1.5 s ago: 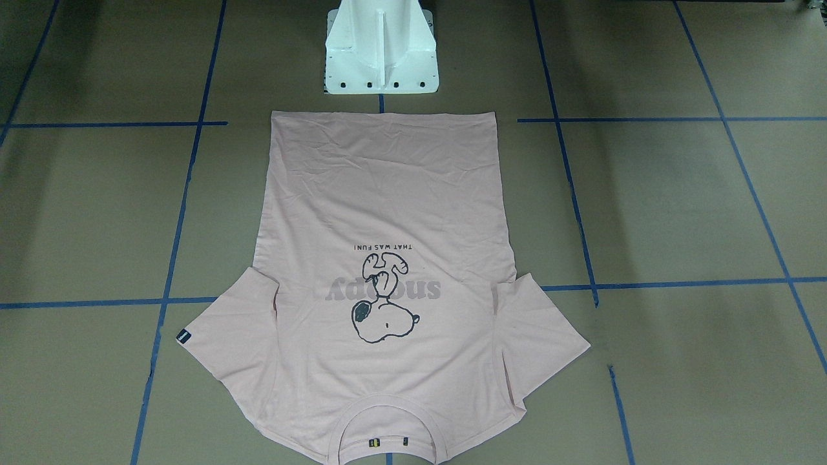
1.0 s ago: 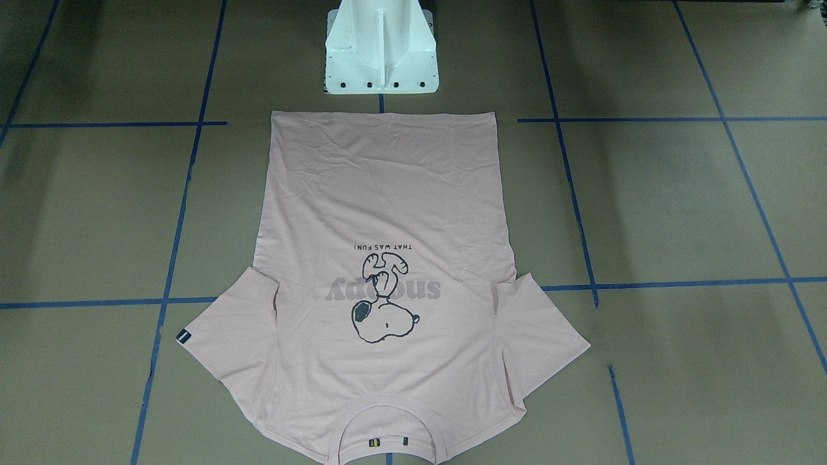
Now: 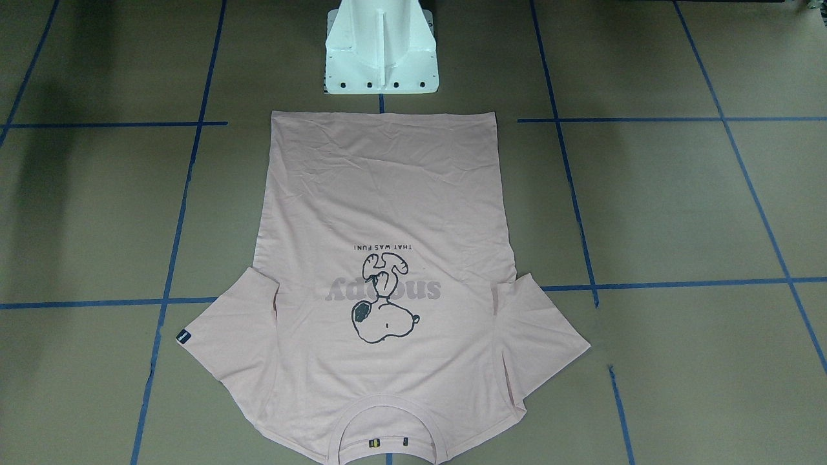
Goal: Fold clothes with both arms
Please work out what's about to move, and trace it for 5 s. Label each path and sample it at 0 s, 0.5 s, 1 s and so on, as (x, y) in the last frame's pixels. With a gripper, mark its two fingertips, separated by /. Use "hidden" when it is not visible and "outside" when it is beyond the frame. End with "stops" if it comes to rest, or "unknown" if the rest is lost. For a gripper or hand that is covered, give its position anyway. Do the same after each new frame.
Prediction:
robot's left gripper: outside outside/(806, 227) (811, 271)/(753, 246) (795, 275)/(740, 253) stops
robot's right gripper: outside (62, 297)/(6, 314) (166, 329)/(111, 343) (201, 335)/(150, 347) (212, 336)/(162, 346) (207, 339)/(172, 347) (202, 345)/(195, 347) (222, 347)/(221, 347) (299, 343)/(298, 344) (322, 351)/(321, 351) (336, 358)/(335, 358)

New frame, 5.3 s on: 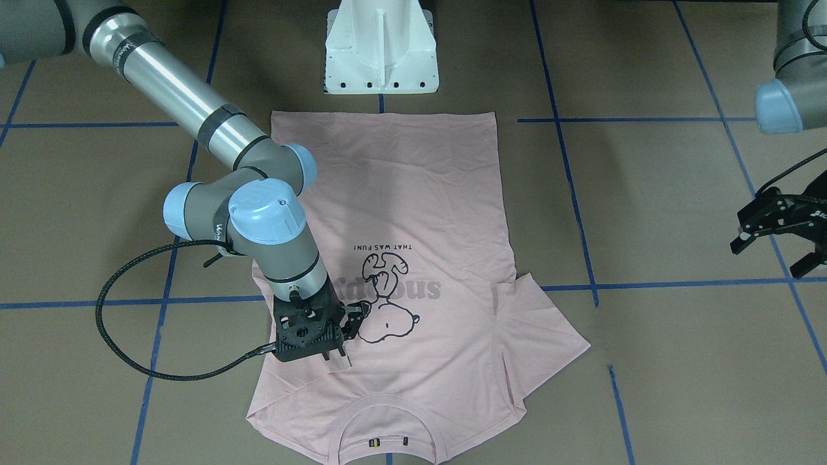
robot's left gripper: (792, 274)/(735, 251) (754, 284)/(700, 266) (667, 314)/(615, 308) (622, 347)/(574, 346) (607, 354)/(564, 353) (603, 353)/(562, 351) (593, 354)/(570, 353) (579, 354)/(579, 354) (553, 343)/(553, 343) (454, 339)/(454, 339) (435, 343)/(435, 343)
robot's right gripper: (339, 358)/(335, 359) (361, 333)/(315, 343) (316, 290)/(262, 291) (258, 275)/(203, 275) (244, 266)/(189, 267) stops

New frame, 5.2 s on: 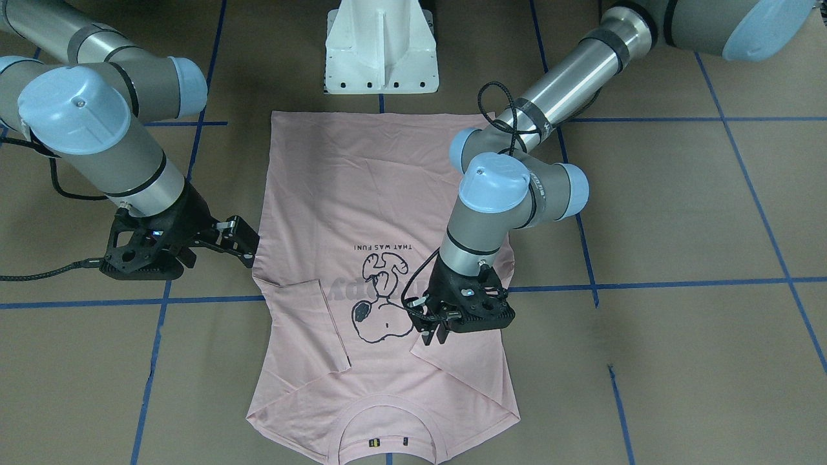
robot's left gripper: (434, 341)/(431, 342) (452, 315)/(408, 314) (498, 252)/(452, 250) (533, 219)/(484, 215) (536, 216)/(487, 212) (533, 215)/(484, 211) (532, 216)/(484, 212) (532, 216)/(483, 212) (532, 216)/(483, 212) (533, 216)/(484, 213) (536, 191)/(492, 194)
robot's right gripper: (250, 265)/(196, 265) (251, 257)/(196, 259) (260, 194)/(211, 194) (311, 134)/(270, 133) (311, 128)/(271, 125) (295, 133)/(256, 129) (297, 129)/(258, 125) (298, 126)/(261, 122) (284, 128)/(278, 127) (286, 124)/(285, 124) (293, 118)/(292, 118)

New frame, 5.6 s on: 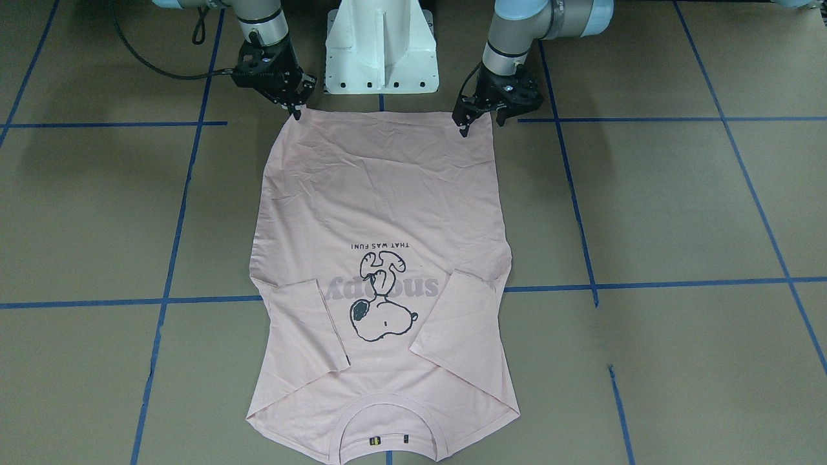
robot's left gripper: (498, 127)/(464, 137) (493, 114)/(462, 125) (492, 114)/(463, 124) (493, 115)/(465, 125) (506, 109)/(478, 119) (505, 107)/(477, 116) (496, 110)/(468, 120) (496, 112)/(470, 121) (489, 115)/(476, 120) (486, 116)/(477, 119) (481, 117)/(480, 117)

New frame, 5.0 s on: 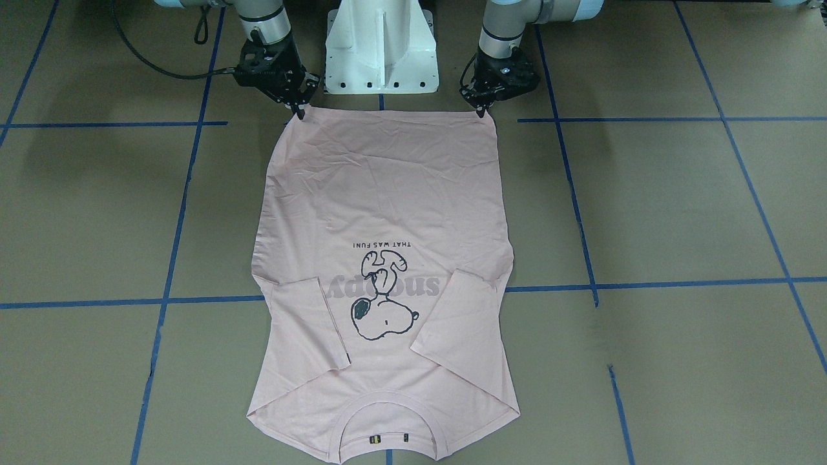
pink Snoopy T-shirt: (384, 284) (384, 260) (385, 237) (385, 223) (384, 236) (386, 248) (390, 259) (391, 266) (391, 273) stops
robot's left gripper: (481, 117)/(480, 117) (478, 105)/(477, 105) (468, 54)/(467, 54) (472, 30)/(471, 30) (489, 89)/(488, 89) (512, 166)/(511, 166) (536, 239)/(535, 239) (547, 287)/(546, 287) (536, 292)/(535, 292) (535, 292)/(528, 293) (560, 284)/(514, 289)
robot's right gripper: (302, 121)/(301, 121) (299, 110)/(299, 110) (283, 67)/(282, 67) (267, 38)/(266, 38) (285, 115)/(284, 115) (257, 199)/(256, 200) (267, 271)/(266, 271) (278, 341)/(277, 341) (286, 353)/(285, 353) (290, 353)/(273, 355) (296, 320)/(247, 325)

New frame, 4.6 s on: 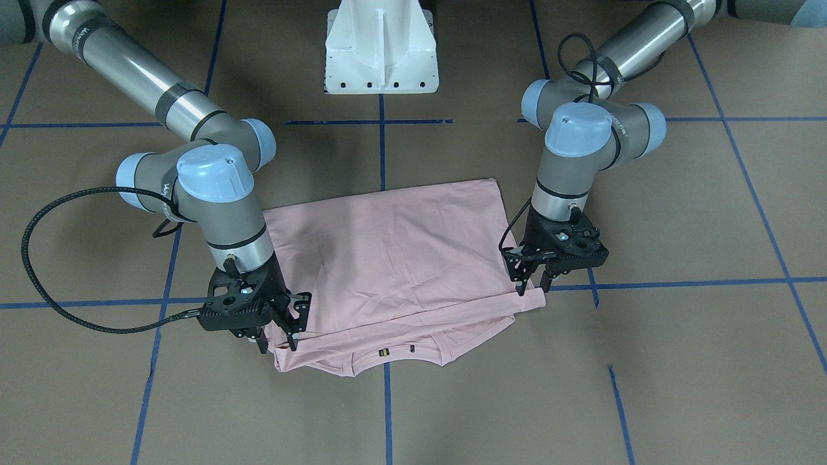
pink Snoopy T-shirt: (392, 274) (392, 274) (392, 274) (392, 274) (392, 274) (392, 274) (390, 272) (383, 266) (377, 259) (362, 239) (345, 215)
robot's left gripper: (542, 291)/(521, 294) (557, 278)/(511, 283) (550, 255)/(502, 259) (547, 251)/(499, 254) (547, 250)/(498, 254) (546, 250)/(498, 254) (546, 251)/(498, 254) (546, 251)/(497, 254) (546, 251)/(498, 254) (546, 250)/(498, 254) (540, 248)/(492, 251)
robot's right gripper: (293, 352)/(269, 354) (288, 299)/(236, 303) (273, 224)/(224, 225) (278, 222)/(232, 221) (277, 225)/(232, 224) (279, 225)/(236, 225) (265, 228)/(256, 228) (260, 226)/(260, 226) (249, 186)/(249, 186) (253, 119)/(252, 119) (265, 76)/(256, 76)

